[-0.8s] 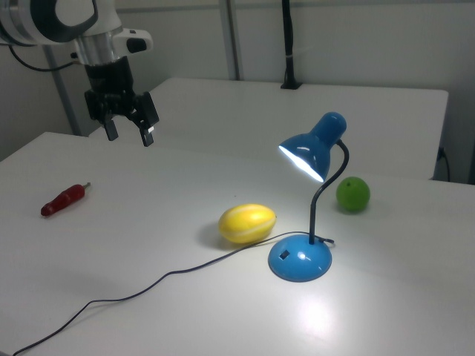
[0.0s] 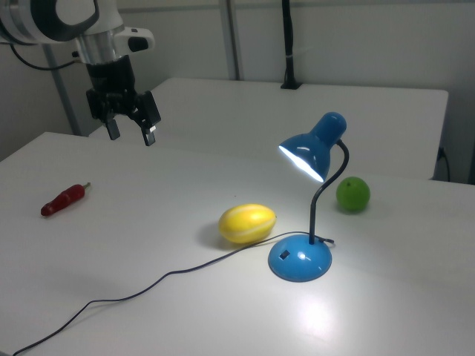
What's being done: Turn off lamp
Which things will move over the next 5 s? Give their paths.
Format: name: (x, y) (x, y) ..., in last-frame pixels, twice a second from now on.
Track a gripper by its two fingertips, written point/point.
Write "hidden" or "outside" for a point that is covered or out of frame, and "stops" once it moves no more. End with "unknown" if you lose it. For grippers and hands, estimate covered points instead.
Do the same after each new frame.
gripper: (155, 145)/(123, 140) (150, 149)/(126, 146) (139, 150)/(139, 150) (147, 155)/(146, 155) (180, 181)/(180, 181) (218, 227)/(218, 227) (247, 251)/(247, 251) (268, 252)/(267, 252) (279, 250)/(279, 250) (284, 254)/(284, 253) (288, 252)/(287, 252)

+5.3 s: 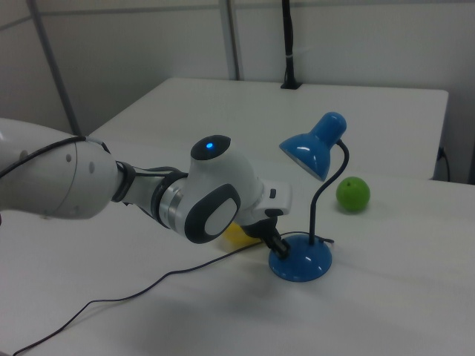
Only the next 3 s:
gripper: (288, 255)/(288, 255) (287, 256)/(287, 256) (279, 260)/(278, 260) (224, 234)/(224, 234) (159, 188)/(159, 188) (133, 167)/(133, 167) (144, 154)/(127, 150)

